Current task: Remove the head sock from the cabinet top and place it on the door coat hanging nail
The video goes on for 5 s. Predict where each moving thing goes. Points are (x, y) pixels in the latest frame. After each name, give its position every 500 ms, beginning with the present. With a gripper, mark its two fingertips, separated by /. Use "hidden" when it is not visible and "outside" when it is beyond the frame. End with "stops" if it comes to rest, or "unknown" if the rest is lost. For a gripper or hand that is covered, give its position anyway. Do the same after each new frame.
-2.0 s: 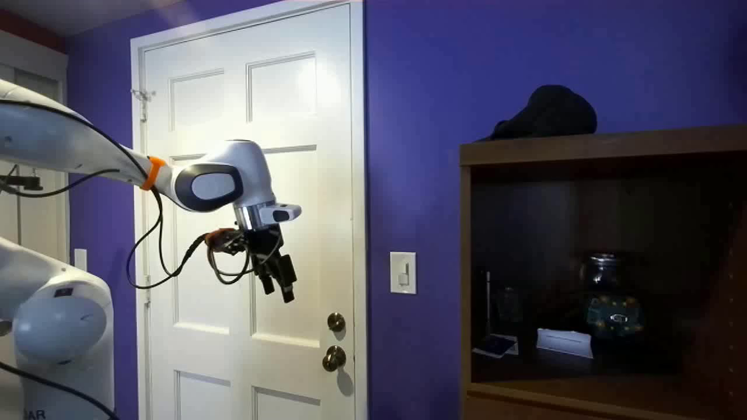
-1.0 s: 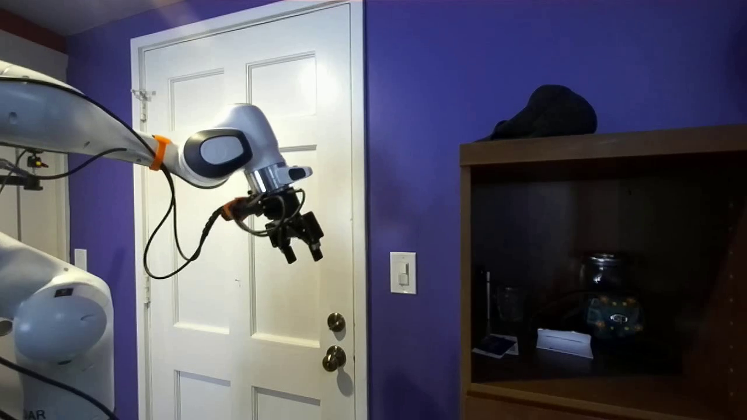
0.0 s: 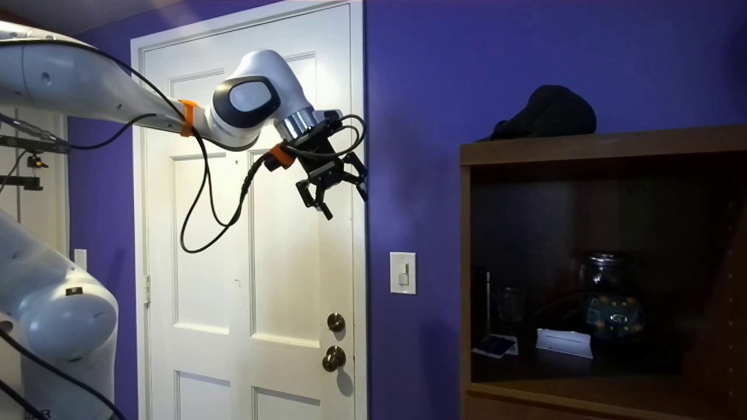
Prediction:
gripper: (367, 200)/(334, 217) (384, 153)/(353, 177) (416, 125)/(383, 151) (434, 121)/(401, 146) (440, 119)/(406, 145) (469, 101)/(432, 131) (481, 102)/(444, 132) (498, 102)/(458, 134) (512, 92)/(472, 126) (523, 100)/(480, 134) (527, 119)/(503, 136)

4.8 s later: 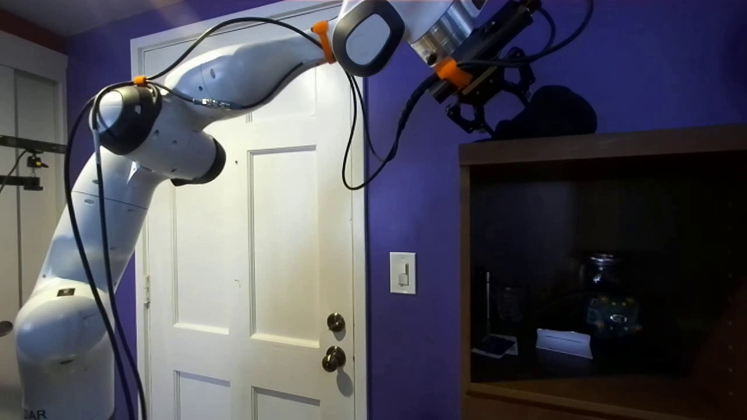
black fabric cap: (550, 114) (549, 114) (535, 113) (478, 120) (413, 145) (350, 177) (358, 188) (351, 193) (326, 205) (295, 228) (275, 248)
gripper: (529, 110)/(497, 136) (516, 127)/(506, 133) (498, 121)/(496, 122) (463, 111)/(460, 111) (407, 117)/(405, 118) (364, 142)/(363, 142) (354, 153)/(352, 152) (353, 153)/(352, 153) (330, 168)/(329, 168) (298, 195)/(296, 195) (276, 216)/(275, 216)

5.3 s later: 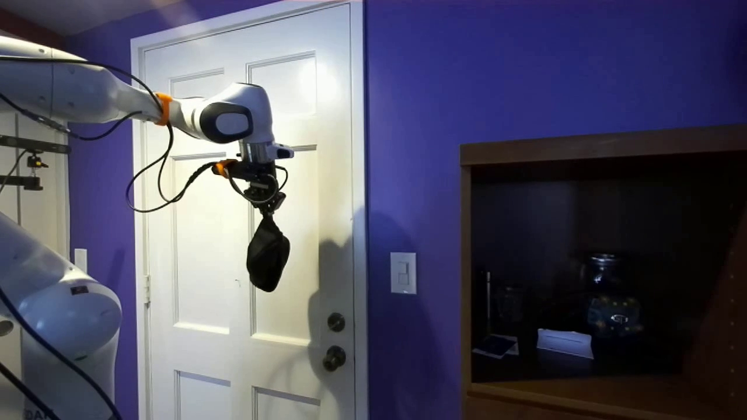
black fabric cap: (267, 255) (266, 256) (248, 263) (234, 273) (231, 280) (228, 282) (224, 285) (219, 293) (219, 302) (218, 308) (220, 311)
gripper: (271, 223)/(269, 223) (270, 223)/(269, 223) (251, 232)/(250, 231) (239, 245)/(238, 244) (235, 253)/(234, 252) (233, 255)/(232, 254) (225, 257)/(224, 257) (223, 267)/(222, 267) (220, 278)/(220, 277) (221, 285)/(220, 284) (225, 290)/(216, 285)

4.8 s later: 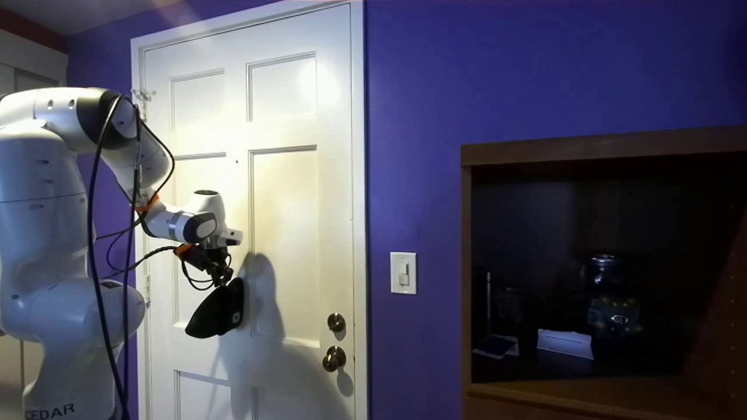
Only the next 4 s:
gripper: (223, 289)/(218, 286) (227, 290)/(214, 283) (231, 292)/(215, 283) (235, 289)/(218, 280) (238, 276)/(220, 270) (235, 252)/(215, 249) (235, 228)/(214, 229) (234, 214)/(214, 215) (235, 210)/(215, 211)

